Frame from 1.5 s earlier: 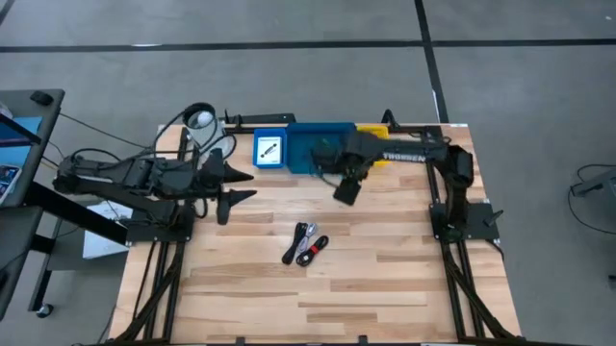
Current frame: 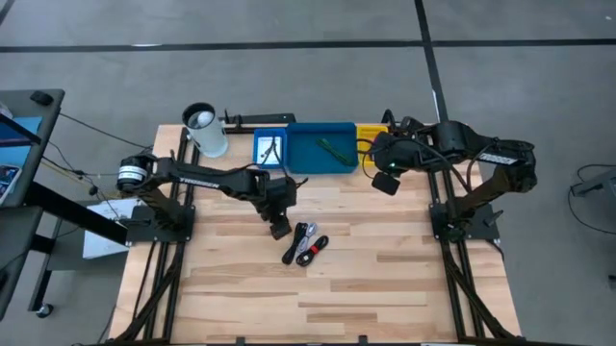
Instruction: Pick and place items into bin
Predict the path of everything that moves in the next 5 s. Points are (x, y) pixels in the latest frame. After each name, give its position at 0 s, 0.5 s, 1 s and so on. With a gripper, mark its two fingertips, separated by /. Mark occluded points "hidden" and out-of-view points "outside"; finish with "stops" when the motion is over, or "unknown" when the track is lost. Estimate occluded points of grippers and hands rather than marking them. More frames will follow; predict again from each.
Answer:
black coiled cable: (295, 243) (295, 243) (295, 243) (295, 243) (295, 243) (293, 244) (294, 243) (299, 230) (303, 174) (305, 148) (305, 146)
robot's left gripper: (282, 221)/(286, 229) (284, 221)/(291, 228) (286, 229)/(294, 236) (285, 239)/(293, 246) (291, 243)/(298, 250) (289, 247)/(296, 254) (291, 250)/(292, 252) (291, 215)/(292, 217) (293, 156)/(294, 158) (303, 134)/(303, 136) (306, 129)/(306, 132)

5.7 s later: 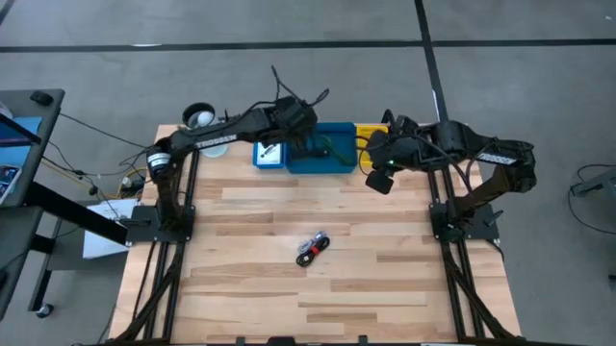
black cable with red strap: (313, 252) (313, 252) (313, 252) (313, 252) (313, 252) (319, 236) (328, 212) (336, 186) (344, 160) (347, 150) (347, 150)
robot's left gripper: (300, 122)/(303, 132) (264, 105)/(272, 116) (202, 108)/(208, 119) (175, 113)/(181, 122) (180, 120)/(187, 129) (180, 120)/(187, 129) (180, 121)/(186, 130) (180, 122)/(187, 131) (179, 127)/(186, 135) (212, 147)/(217, 156) (260, 166)/(263, 175)
robot's right gripper: (371, 157)/(376, 147) (359, 174)/(364, 165) (332, 223)/(332, 215) (323, 244)/(321, 236) (321, 245)/(318, 237) (323, 249)/(321, 243) (338, 236)/(338, 235) (338, 151)/(338, 151) (332, 146)/(335, 137) (350, 152)/(354, 141) (367, 156)/(372, 146)

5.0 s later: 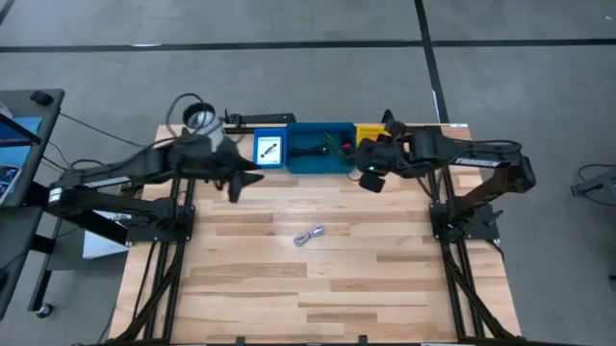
white coiled cable: (308, 236) (308, 236) (308, 236) (308, 236) (308, 236) (308, 236) (308, 236) (308, 236) (308, 236) (308, 225) (307, 195)
robot's left gripper: (260, 166)/(263, 175) (279, 195)/(281, 203) (285, 221)/(285, 230) (300, 225)/(300, 234) (305, 230)/(306, 239) (305, 226)/(307, 235) (306, 225)/(308, 234) (305, 226)/(307, 235) (306, 233)/(308, 242) (309, 226)/(310, 230) (316, 186)/(316, 188)
robot's right gripper: (367, 156)/(372, 146) (378, 156)/(383, 146) (380, 156)/(384, 146) (380, 156)/(384, 146) (382, 161)/(386, 150) stops

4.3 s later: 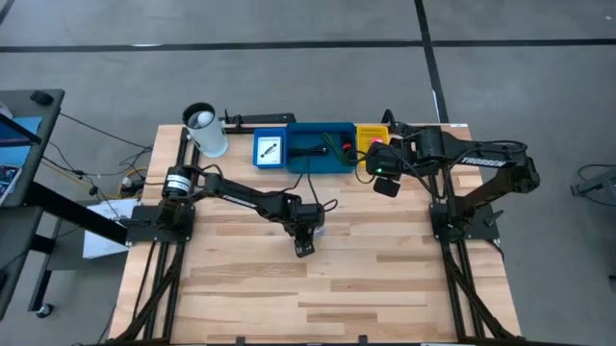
white coiled cable: (308, 236) (307, 207) (307, 177) (305, 155) stops
robot's left gripper: (306, 231)/(309, 239) (315, 207)/(315, 209) (310, 154)/(311, 156) (304, 141)/(306, 146) (295, 130)/(301, 140) (257, 124)/(267, 134) (226, 155)/(231, 166) (214, 166)/(217, 176) (232, 183)/(233, 192) stops
robot's right gripper: (383, 163)/(387, 153) (383, 162)/(387, 152) (384, 162)/(388, 152) (384, 162)/(388, 152) (381, 164)/(384, 153) (350, 172)/(354, 161) (343, 168)/(346, 156) (361, 172)/(365, 161) (396, 160)/(398, 149) (423, 171)/(421, 160) (398, 206)/(395, 196)

